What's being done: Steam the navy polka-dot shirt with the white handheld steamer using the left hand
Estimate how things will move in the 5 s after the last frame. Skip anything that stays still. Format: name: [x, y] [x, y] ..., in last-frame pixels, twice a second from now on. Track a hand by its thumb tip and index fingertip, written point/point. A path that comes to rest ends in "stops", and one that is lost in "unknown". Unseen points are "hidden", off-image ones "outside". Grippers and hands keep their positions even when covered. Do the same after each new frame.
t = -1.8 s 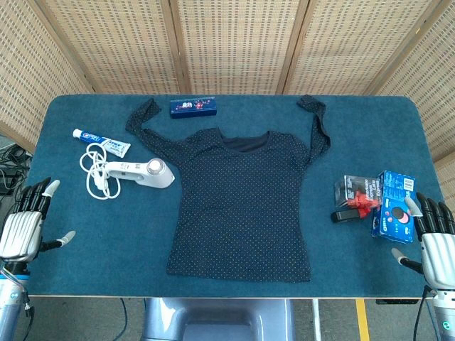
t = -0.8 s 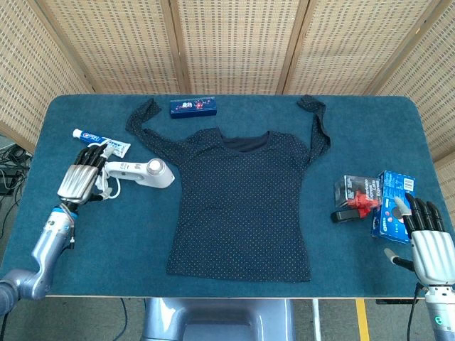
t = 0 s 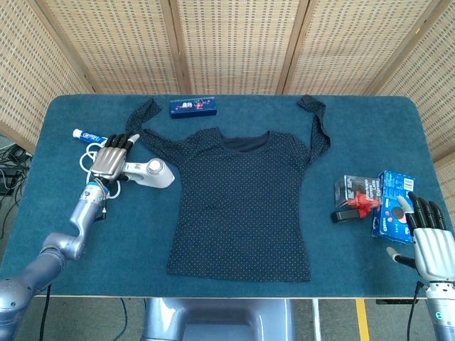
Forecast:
white handheld steamer: [141, 173] [143, 170] [143, 168] [141, 168] [139, 166] [156, 159] [186, 161] [205, 172] [210, 185] [216, 195] [230, 214]
left robot hand: [131, 176]/[139, 135] [137, 174]/[143, 141] [141, 172]/[144, 148] [139, 173]/[139, 154] [138, 172]/[136, 154] [154, 166]/[154, 147] [185, 167]/[186, 149] [204, 177]/[205, 159] [208, 190]/[211, 173] [213, 200]/[218, 183] [222, 216]/[234, 202]

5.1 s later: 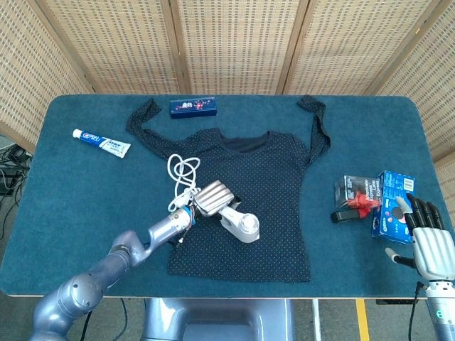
white handheld steamer: [232, 218] [238, 236] [240, 243] [228, 227] [213, 207] [202, 195] [214, 211] [228, 227] [238, 240] [239, 243] [229, 231]
left robot hand: [224, 220]/[237, 205] [230, 236]/[245, 222] [232, 242]/[248, 230] [221, 228]/[235, 212] [207, 210]/[218, 193] [197, 199]/[205, 180] [208, 214]/[220, 196] [220, 228]/[235, 213] [230, 240]/[246, 226] [230, 243]/[247, 229] [221, 232]/[236, 218]

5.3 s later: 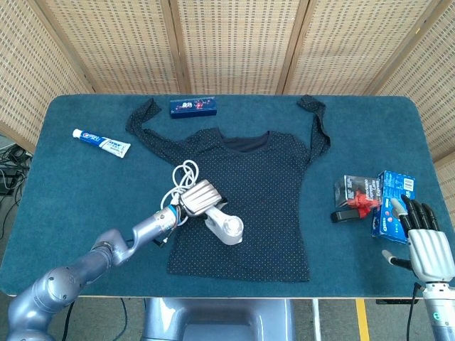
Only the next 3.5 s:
white handheld steamer: [218, 220] [198, 202] [178, 177] [127, 163] [127, 170] [133, 175] stops
left robot hand: [211, 222]/[225, 205] [193, 206]/[203, 188] [173, 182]/[177, 163] [123, 170]/[121, 150] [125, 176]/[121, 157] [132, 181]/[129, 157] [127, 188]/[131, 143] [116, 192]/[117, 145]
right robot hand: [382, 251]/[391, 199] [380, 251]/[387, 200] [379, 252]/[387, 200] [375, 254]/[380, 202] [373, 256]/[376, 205] [372, 257]/[376, 205] [370, 259]/[374, 206] [370, 261]/[374, 208]

